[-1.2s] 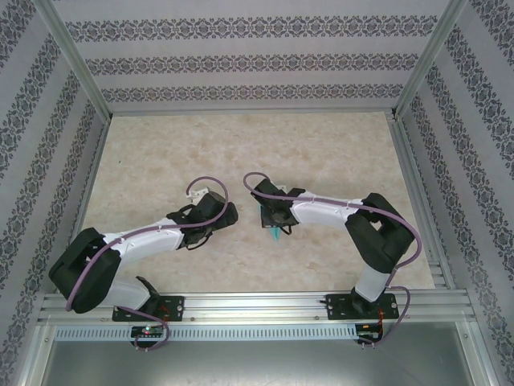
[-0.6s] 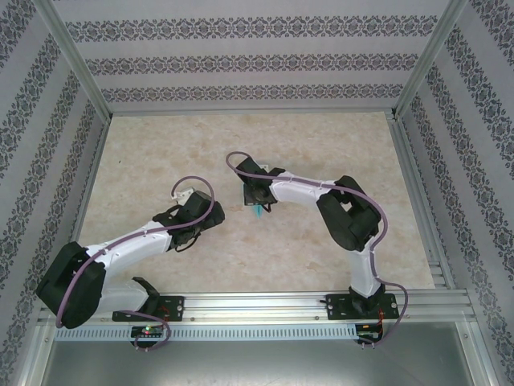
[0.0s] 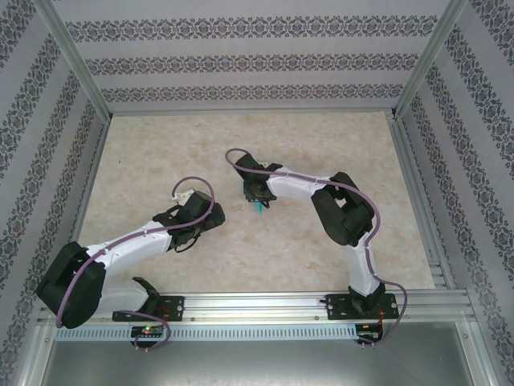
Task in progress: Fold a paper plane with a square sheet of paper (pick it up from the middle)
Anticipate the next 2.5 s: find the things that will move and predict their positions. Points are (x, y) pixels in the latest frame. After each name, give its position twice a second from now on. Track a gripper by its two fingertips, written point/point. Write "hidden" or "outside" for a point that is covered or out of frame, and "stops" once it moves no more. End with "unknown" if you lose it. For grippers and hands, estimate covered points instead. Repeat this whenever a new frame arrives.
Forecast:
robot's left gripper: (190, 224)/(216, 213) (168, 198)/(194, 185) (135, 190)/(164, 181) (148, 180)/(176, 179) (152, 180)/(180, 180) (154, 177)/(181, 178)
robot's right gripper: (254, 194)/(261, 194) (271, 150)/(300, 155) (356, 167)/(386, 177) (349, 168)/(378, 174) (343, 167)/(370, 172) (343, 166)/(371, 170)

